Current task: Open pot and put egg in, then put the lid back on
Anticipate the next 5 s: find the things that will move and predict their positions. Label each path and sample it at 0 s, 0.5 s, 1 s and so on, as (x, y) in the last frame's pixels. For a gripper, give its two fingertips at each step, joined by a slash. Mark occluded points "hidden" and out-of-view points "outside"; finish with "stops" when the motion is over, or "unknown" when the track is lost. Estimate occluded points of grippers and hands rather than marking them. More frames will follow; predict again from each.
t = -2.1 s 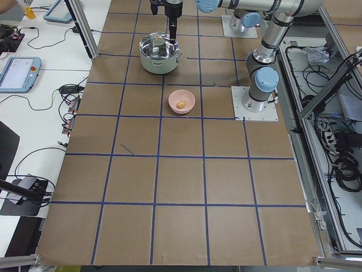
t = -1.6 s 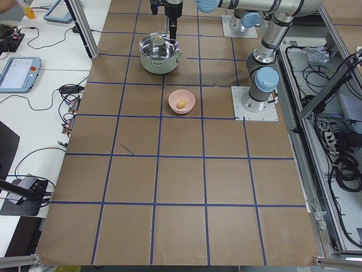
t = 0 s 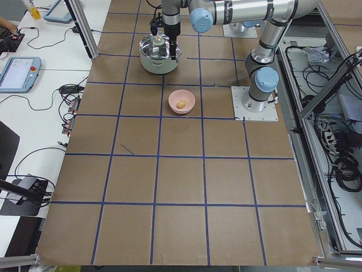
robot's left gripper: (175, 63)/(175, 52) (174, 72)/(176, 60) (177, 83)/(178, 71) (178, 94)/(181, 82) (183, 101)/(185, 89) (184, 105)/(186, 93) (185, 107)/(186, 95) (185, 106)/(183, 94) (183, 108)/(180, 97) (185, 109)/(182, 98) (186, 109)/(183, 98)
robot's right gripper: outside outside outside outside outside outside outside outside outside outside (159, 20)/(159, 11)

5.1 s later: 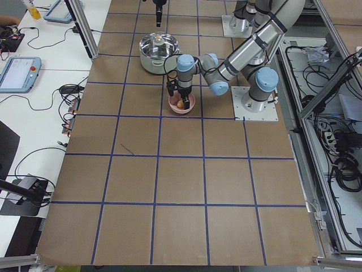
brown egg: (182, 104) (183, 105) (184, 105) (184, 105) (183, 105) (180, 98) (175, 88) (169, 76) (162, 56) (158, 54) (153, 53)
glass pot lid: (159, 45) (159, 45) (159, 45) (159, 46) (159, 46) (161, 32) (163, 15) (165, 0) hidden hidden hidden
robot's left gripper: (186, 109)/(183, 98) (187, 110)/(184, 99) (187, 110)/(184, 100) (185, 109)/(184, 103) (185, 109)/(183, 103) (182, 107)/(181, 101) (178, 101)/(177, 94) (170, 81)/(170, 75) (163, 61)/(163, 54) (156, 51)/(157, 45) (154, 55)/(154, 50)
robot's right gripper: (158, 26)/(159, 16) (158, 37)/(158, 28) (158, 42)/(158, 32) (158, 44)/(157, 34) (158, 44)/(158, 38) (157, 37)/(157, 33) (160, 7)/(160, 3) outside outside stops

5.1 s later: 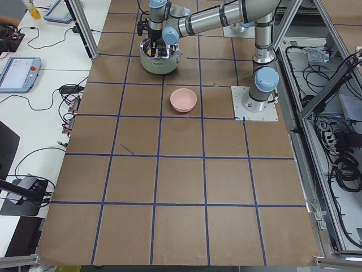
glass pot lid: hidden hidden hidden hidden hidden (152, 14) (154, 25) (157, 37) (158, 43) stops
robot's left gripper: (153, 57)/(153, 51) (155, 57)/(155, 52) (156, 59)/(156, 55) (156, 58)/(156, 52) (155, 51)/(155, 41) (165, 49)/(168, 37) (175, 42)/(179, 31) (172, 41)/(176, 30) stops
robot's right gripper: outside outside outside outside outside (153, 5)/(154, 0) (156, 27)/(157, 23) (156, 37)/(158, 33) (156, 41)/(157, 36) stops

